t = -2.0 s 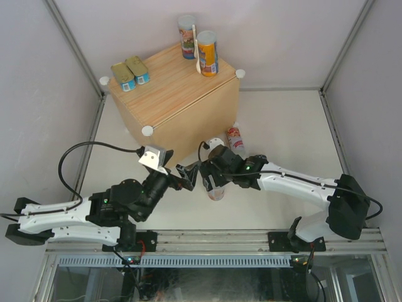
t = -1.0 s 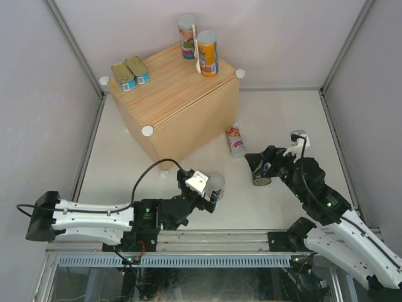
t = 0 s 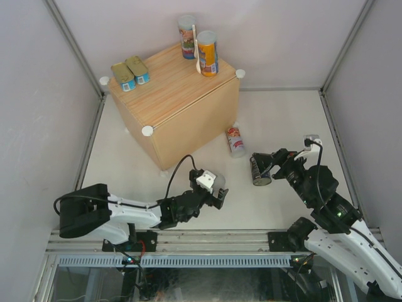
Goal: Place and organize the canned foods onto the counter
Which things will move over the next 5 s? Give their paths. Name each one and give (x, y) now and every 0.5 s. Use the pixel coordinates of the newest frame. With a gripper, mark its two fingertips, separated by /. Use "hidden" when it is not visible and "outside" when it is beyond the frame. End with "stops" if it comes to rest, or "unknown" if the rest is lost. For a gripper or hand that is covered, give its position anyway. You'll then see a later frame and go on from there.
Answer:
white can with red label: (215, 186) (215, 186) (215, 186) (211, 183) (206, 147) (189, 91) (184, 64) (172, 55) (169, 55) (167, 56) (165, 56)
robot's left gripper: (209, 176)/(227, 188) (209, 173)/(226, 183) (212, 174)/(225, 182) (206, 171)/(220, 180) (204, 138)/(221, 148) (176, 75)/(198, 81) (175, 47)/(195, 51) (162, 40)/(180, 40) (159, 42)/(176, 42) (155, 44)/(173, 43) (154, 44)/(171, 43)
robot's right gripper: (255, 153)/(272, 153) (255, 153)/(271, 153) (256, 155)/(273, 155) (256, 155)/(273, 155) (256, 156)/(272, 155) (251, 154)/(267, 153) (245, 159)/(260, 156) (241, 162)/(256, 158) (236, 166)/(251, 160) (235, 167)/(250, 161) (231, 166)/(247, 160)

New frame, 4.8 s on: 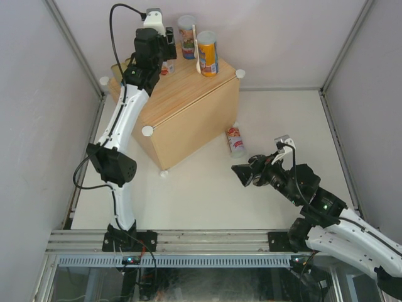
white can with red label: (236, 142) (236, 142) (236, 142) (236, 142) (236, 142) (236, 142) (236, 142) (236, 142) (235, 142) (234, 145) (227, 165)
robot's left gripper: (154, 44)/(171, 43) (152, 43)/(169, 42) (151, 42)/(171, 40) (148, 34)/(172, 31) (137, 33)/(162, 30) (152, 66)/(178, 67) (182, 105)/(207, 111) (184, 116)/(210, 124) (183, 118)/(209, 125) (182, 119)/(208, 126) (175, 123)/(200, 129)
robot's right gripper: (232, 166)/(248, 160) (230, 166)/(246, 160) (230, 166)/(245, 160) (229, 166)/(245, 160) (224, 164)/(241, 159) (229, 155)/(247, 154) (234, 150)/(253, 150) (229, 146)/(247, 146) (227, 149)/(244, 148) (227, 152)/(240, 151) (220, 172)/(234, 168)

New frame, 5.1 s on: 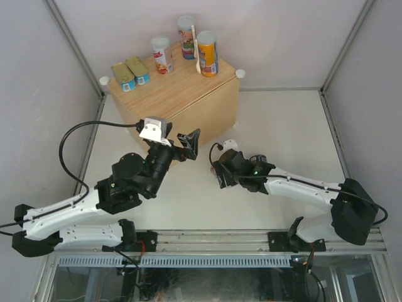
white can with red label: (224, 172) (224, 187) (223, 196) (222, 199) (223, 199) (223, 199) (223, 198) (222, 196) stops
robot's left gripper: (173, 123)/(199, 129) (173, 128)/(199, 134) (172, 132)/(197, 139) (178, 138)/(202, 147) (182, 146)/(206, 157) (202, 165)/(224, 181) (218, 188)/(235, 205) (220, 186)/(238, 199) (208, 184)/(227, 196) (213, 187)/(231, 200) (215, 184)/(233, 196)
robot's right gripper: (220, 179)/(233, 173) (218, 187)/(231, 179) (214, 190)/(227, 182) (209, 194)/(224, 184) (215, 189)/(233, 180) (255, 164)/(274, 164) (257, 163)/(276, 164) (258, 165)/(276, 165) stops

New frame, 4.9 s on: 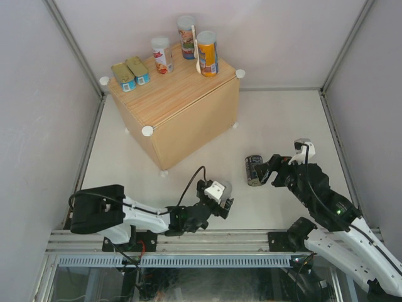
white can with red label: (222, 194) (223, 194) (220, 173) (212, 141) (188, 90) (185, 79) (183, 75) (181, 73) stops
robot's left gripper: (215, 185)/(233, 198) (218, 184)/(232, 193) (214, 175)/(228, 186) (202, 126)/(221, 134) (174, 77)/(195, 80) (178, 68)/(197, 72) (172, 61)/(190, 63) (172, 61)/(189, 63) (171, 62)/(189, 63) (164, 54)/(188, 54) (154, 62)/(180, 61)
robot's right gripper: (255, 165)/(273, 165) (256, 165)/(274, 165) (257, 166)/(275, 165) (256, 166)/(274, 165) (250, 164)/(268, 163) (247, 162)/(264, 161) (245, 163)/(263, 161) (244, 163)/(262, 161) (244, 163)/(261, 161) (243, 163)/(261, 161) (248, 159)/(266, 160)

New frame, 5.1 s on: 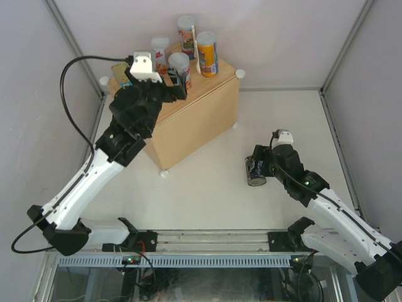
dark-labelled metal can: (254, 171) (254, 171) (254, 171) (250, 179) (238, 182) (238, 190) (241, 201) (239, 205) (230, 197) (223, 186) (223, 187)
robot's left gripper: (159, 71)/(185, 72) (191, 114)/(215, 122) (197, 129)/(221, 139) (197, 134)/(220, 144) (194, 136)/(218, 146) (189, 138)/(213, 147) (186, 138)/(210, 147) (187, 139)/(210, 148) (182, 141)/(206, 150) (181, 151)/(205, 160) (180, 156)/(204, 165)
robot's right gripper: (248, 161)/(267, 162) (248, 171)/(267, 173) (246, 177)/(264, 178) (243, 185)/(259, 184) (230, 187)/(247, 182) (233, 197)/(249, 190) (235, 206)/(250, 197) (231, 205)/(247, 196) (221, 191)/(237, 184) (214, 178)/(229, 172) (211, 177)/(227, 170)

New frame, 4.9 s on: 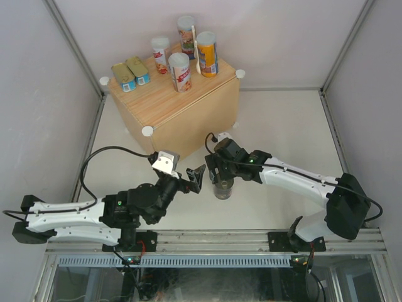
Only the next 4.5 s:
dark-labelled metal can: (223, 187) (223, 187) (224, 186) (224, 186) (224, 186) (224, 186) (224, 185) (215, 172) (198, 147) (164, 113)
robot's left gripper: (180, 156)/(204, 164) (186, 161)/(209, 172) (206, 177)/(226, 194) (216, 176)/(234, 191) (216, 176)/(233, 190) (219, 177)/(233, 187) (218, 177)/(232, 188) (207, 172)/(221, 184) (190, 137)/(210, 148) (148, 96)/(173, 100)
robot's right gripper: (211, 177)/(227, 171) (216, 168)/(237, 162) (238, 159)/(260, 159) (243, 160)/(264, 160) (244, 160)/(265, 160) (244, 162)/(264, 162) (245, 162)/(266, 162) (247, 164)/(268, 164) (246, 165)/(267, 165) (243, 167)/(264, 166)

